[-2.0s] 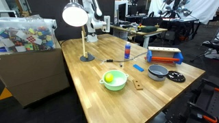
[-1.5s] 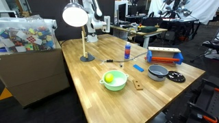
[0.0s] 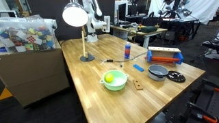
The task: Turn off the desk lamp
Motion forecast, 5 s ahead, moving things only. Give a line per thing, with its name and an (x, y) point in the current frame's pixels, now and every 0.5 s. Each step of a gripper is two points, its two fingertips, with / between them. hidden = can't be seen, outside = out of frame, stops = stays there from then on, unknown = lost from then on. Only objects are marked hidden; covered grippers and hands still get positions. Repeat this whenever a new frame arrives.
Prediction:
gripper: (166, 1)/(167, 1) (164, 1)/(164, 0) (163, 1)/(164, 1) (156, 7)/(156, 6) (154, 9)/(153, 7) (152, 10)/(151, 8) (142, 15)/(137, 14) (137, 18)/(130, 18) (136, 18)/(129, 18) (129, 23)/(121, 24) (123, 27)/(115, 27)

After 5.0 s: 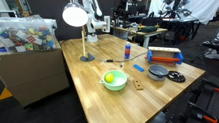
gripper: (123, 27)/(115, 27) (123, 26)/(115, 26) (123, 26)/(115, 27) (121, 31)/(113, 32) (119, 35)/(110, 36) (115, 37)/(111, 38) (114, 40)/(114, 40) (114, 40)/(114, 40) (115, 41)/(115, 41) (115, 44)/(115, 44) (116, 46)/(115, 46)

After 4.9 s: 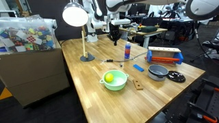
gripper: (116, 46)/(116, 46) (116, 46)/(115, 46) (114, 46)/(114, 46) (114, 47)/(114, 47) (114, 47)/(114, 47) (112, 44)/(112, 44) (110, 44)/(110, 44) (110, 44)/(110, 44) (112, 50)/(111, 50) (112, 52)/(112, 52) (112, 52)/(112, 52)

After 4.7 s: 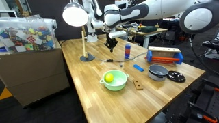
gripper: (112, 52)/(112, 52) (112, 52)/(112, 52) (112, 52)/(111, 52) (111, 54)/(111, 54) (112, 56)/(112, 56) (112, 56)/(112, 56) (112, 56)/(112, 56) (112, 56)/(112, 56) stops

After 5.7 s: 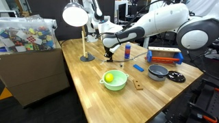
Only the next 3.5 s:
gripper: (111, 59)/(111, 59) (111, 59)/(111, 59) (111, 60)/(111, 60) (111, 60)/(111, 60) (107, 63)/(107, 63) (103, 57)/(103, 57) (100, 53)/(100, 53) (101, 54)/(101, 54)

